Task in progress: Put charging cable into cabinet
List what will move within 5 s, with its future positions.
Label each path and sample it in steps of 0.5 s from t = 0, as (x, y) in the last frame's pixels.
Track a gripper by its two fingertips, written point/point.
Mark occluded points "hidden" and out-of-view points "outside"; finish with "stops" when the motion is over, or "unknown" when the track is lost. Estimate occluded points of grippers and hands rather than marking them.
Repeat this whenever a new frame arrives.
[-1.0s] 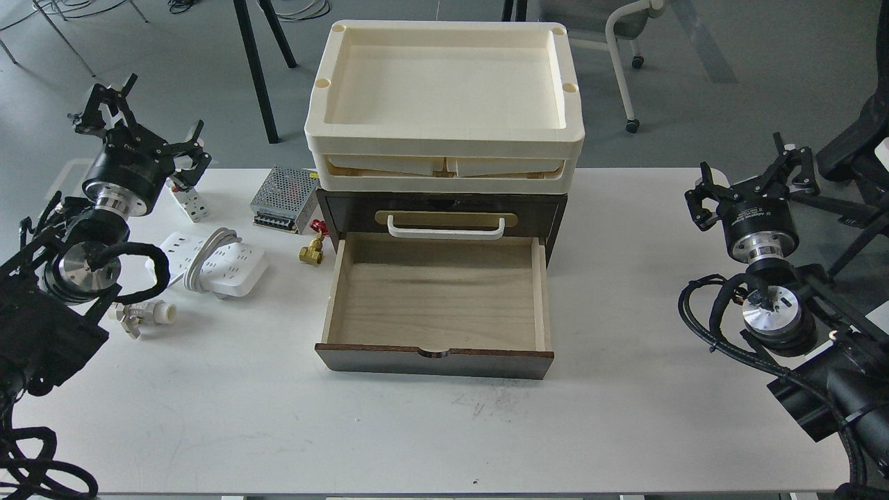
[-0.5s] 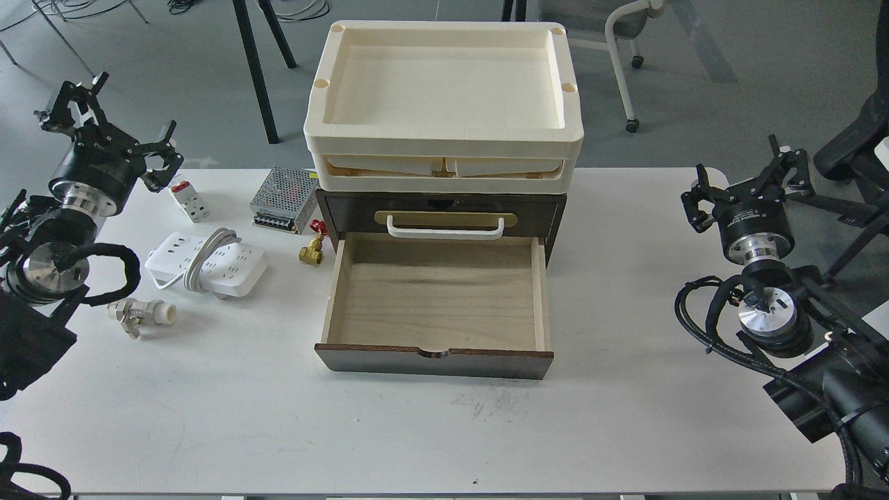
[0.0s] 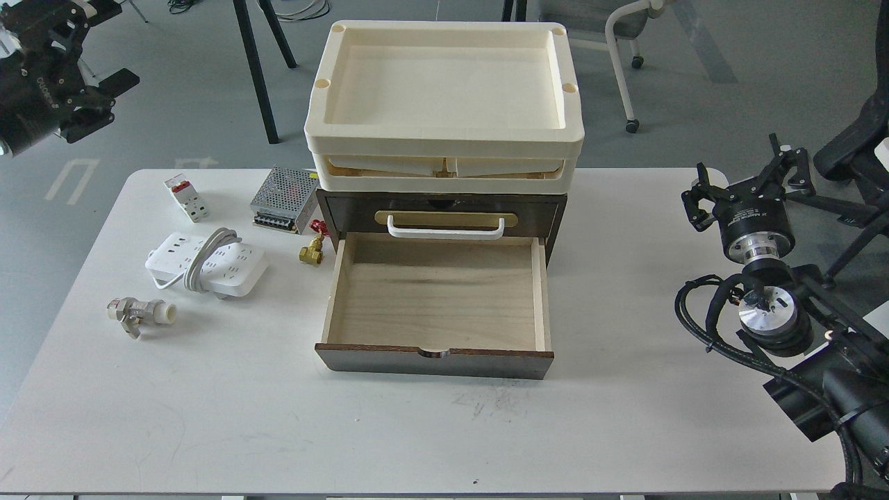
white power strip with coiled cable: (207, 264) (207, 264) (207, 264) (207, 264) (208, 264) (208, 257) (157, 176) (158, 50) (347, 119) (475, 246) (453, 283)
robot's left gripper: (118, 14)/(135, 79) (200, 151)/(149, 148) (234, 224)/(187, 209) (229, 253)/(185, 238) (223, 249)/(203, 242) (210, 244)/(210, 244) (148, 161)/(148, 161) (149, 25)/(148, 25) (354, 56)/(353, 55) (486, 243)/(486, 242) (453, 263)/(452, 262)

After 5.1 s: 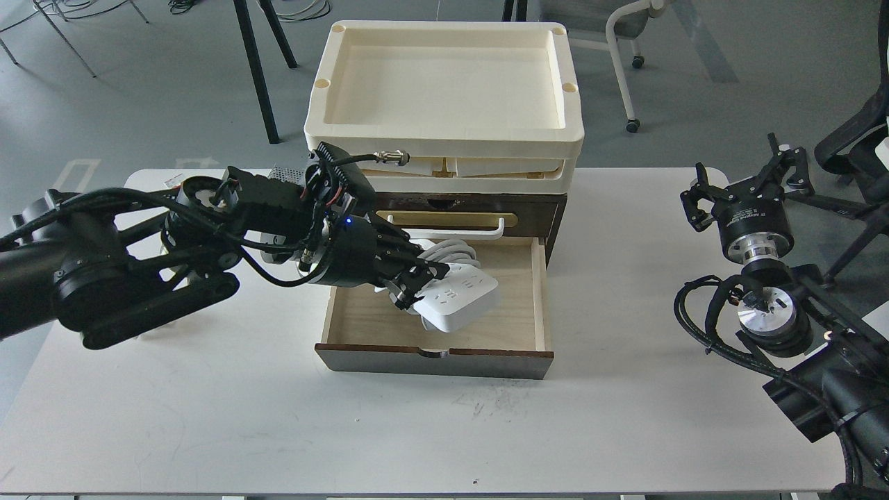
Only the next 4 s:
white power strip with coiled cable: (443, 283) (424, 321) (433, 307) (438, 292) (432, 310) stops
robot's left gripper: (437, 268)/(436, 267) (422, 303)/(421, 301) (444, 281)/(442, 278) (444, 282)/(426, 262) (515, 231)/(478, 209) outside outside (72, 61)/(144, 100) (84, 64)/(155, 103)

